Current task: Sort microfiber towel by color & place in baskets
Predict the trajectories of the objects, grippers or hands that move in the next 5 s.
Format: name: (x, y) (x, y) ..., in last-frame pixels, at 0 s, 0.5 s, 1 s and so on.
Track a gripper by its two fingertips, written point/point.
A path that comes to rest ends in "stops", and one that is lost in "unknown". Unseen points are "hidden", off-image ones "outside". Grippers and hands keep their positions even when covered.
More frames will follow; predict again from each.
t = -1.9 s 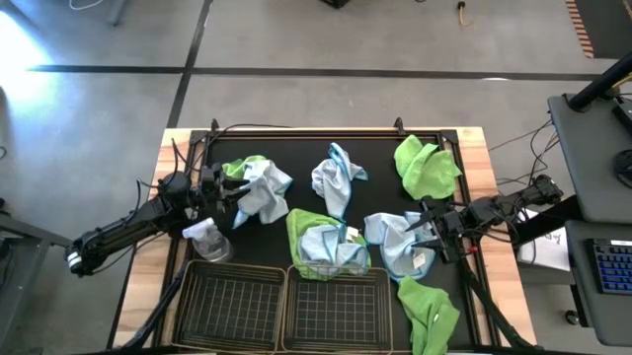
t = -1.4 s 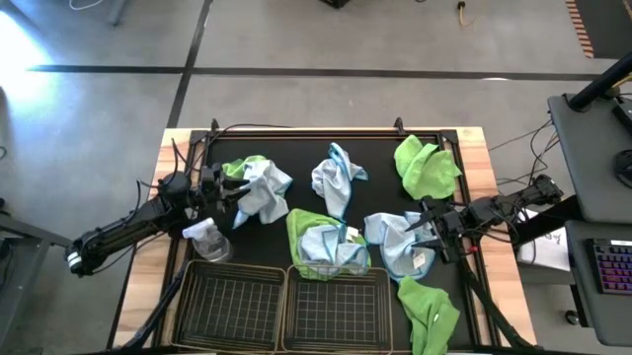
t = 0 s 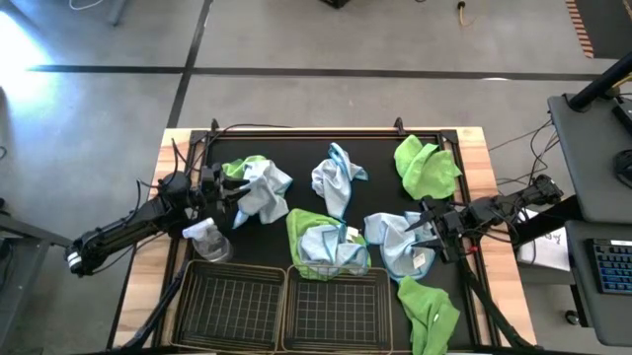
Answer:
left gripper: (250, 181)/(250, 190) (250, 181)/(250, 190) (250, 181)/(250, 190) (250, 181)/(250, 190) (250, 181)/(250, 190) (250, 181)/(250, 190) (249, 180)/(250, 189) (247, 175)/(248, 184) (244, 170)/(246, 178) stops
right gripper: (405, 231)/(411, 246) (405, 230)/(411, 245) (405, 230)/(411, 245) (406, 227)/(412, 242) (405, 217)/(410, 232) (405, 213)/(409, 227) (405, 212)/(409, 226) (409, 202)/(410, 216) (415, 190)/(413, 203) (421, 181)/(415, 194) (424, 176)/(415, 187)

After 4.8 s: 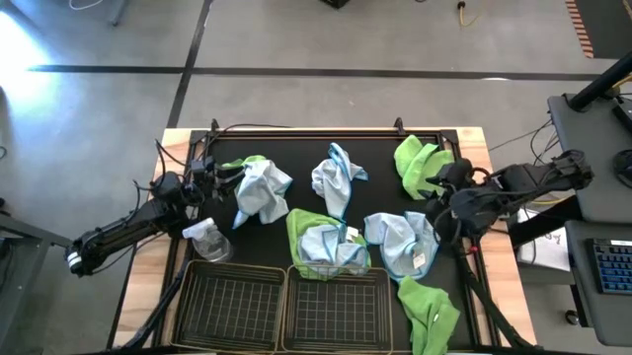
right gripper: (426, 179)/(417, 191) (423, 171)/(414, 182) (427, 164)/(416, 174) (426, 152)/(415, 161) (426, 153)/(410, 162) (426, 162)/(407, 168) (425, 172)/(404, 174) (425, 177)/(404, 176) (422, 179)/(406, 177) (415, 178)/(410, 177) (414, 178)/(409, 177)

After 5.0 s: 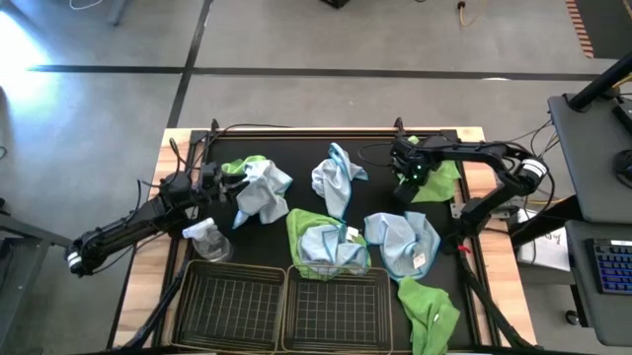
green microfiber towel: (428, 172) (423, 173) (415, 171) (396, 157) (374, 163) (356, 211) (351, 264) (346, 296) (338, 320) (339, 289) (346, 294)
right gripper: (414, 178)/(409, 177) (407, 170)/(403, 168) (401, 161)/(397, 159) (397, 146)/(394, 143) (387, 152)/(385, 149) (375, 200)/(373, 196) (371, 252)/(368, 248) (364, 283)/(361, 279) (357, 300)/(354, 296) (356, 283)/(353, 279) (361, 283)/(356, 279)

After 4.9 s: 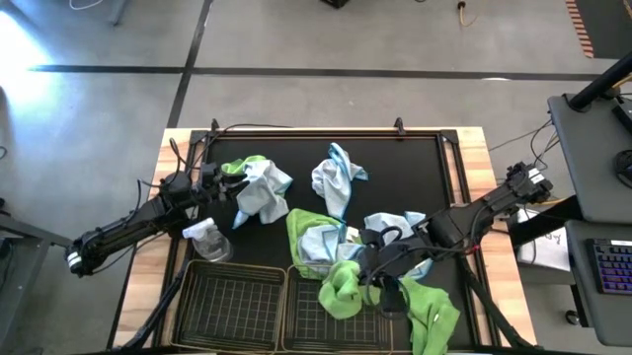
green microfiber towel: (346, 291) (347, 304) (348, 310) stops
right gripper: (360, 282)/(357, 278) (365, 289)/(352, 281) (368, 290)/(351, 280) (364, 258)/(348, 249) (359, 207)/(345, 198) (355, 171)/(342, 162) (351, 176)/(335, 166) (349, 182)/(331, 173) (348, 186)/(330, 176) (346, 188)/(328, 177) (343, 188)/(327, 179)

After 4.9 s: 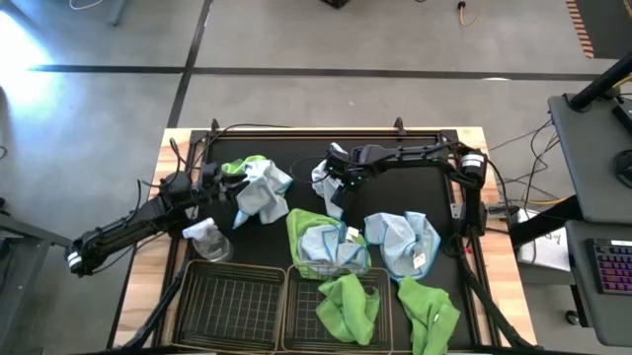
light blue microfiber towel: (335, 180) (332, 181) (331, 181) (330, 182) (330, 182) (330, 182) (329, 184) (325, 187) (323, 188) (319, 183) (312, 176)
left gripper: (247, 175)/(249, 182) (247, 175)/(249, 182) (247, 175)/(249, 182) (247, 175)/(249, 182) (247, 175)/(249, 182) (247, 175)/(249, 182) (247, 175)/(249, 182) (247, 175)/(249, 182) (245, 171)/(247, 179) (241, 166)/(241, 173) (240, 166)/(238, 174)
right gripper: (345, 189)/(327, 178) (335, 184)/(328, 179) (332, 183)/(327, 179) (331, 182)/(326, 178) (331, 183)/(326, 179) (331, 184)/(326, 180) (330, 183)/(325, 179) (330, 179)/(325, 175) (329, 175)/(325, 171) (323, 168)/(320, 164) (313, 160)/(310, 156)

